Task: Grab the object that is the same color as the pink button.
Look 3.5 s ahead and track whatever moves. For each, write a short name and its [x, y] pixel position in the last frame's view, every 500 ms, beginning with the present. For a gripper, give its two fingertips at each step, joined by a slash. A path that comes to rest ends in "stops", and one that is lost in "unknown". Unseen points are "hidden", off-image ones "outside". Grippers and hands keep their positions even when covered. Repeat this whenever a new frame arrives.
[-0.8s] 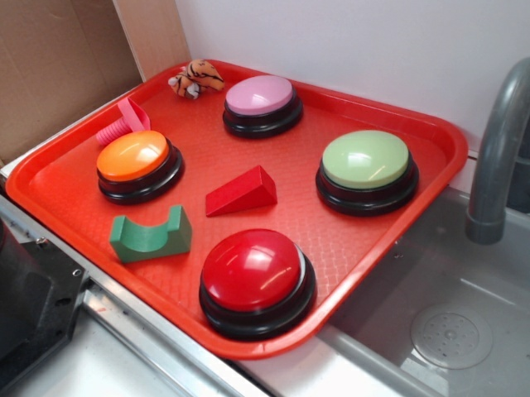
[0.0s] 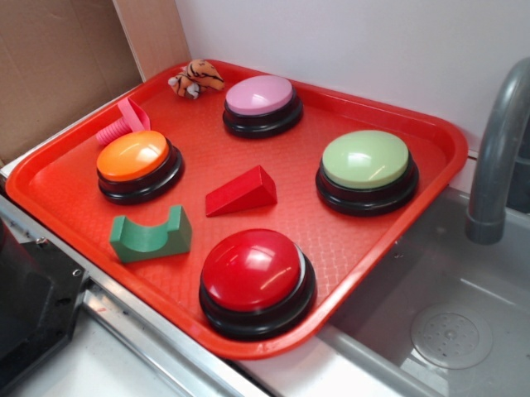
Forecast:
pink plastic toy bolt: [125, 123] [125, 123] [125, 123] [125, 123] [125, 123] [127, 124] [121, 117] [104, 97]
robot's right gripper: outside [52, 16]/[122, 8] [76, 62]/[139, 47] [84, 82]/[143, 74] [97, 107]/[153, 104] [112, 125]/[164, 121] [126, 126]/[156, 124] [116, 113]/[140, 113]

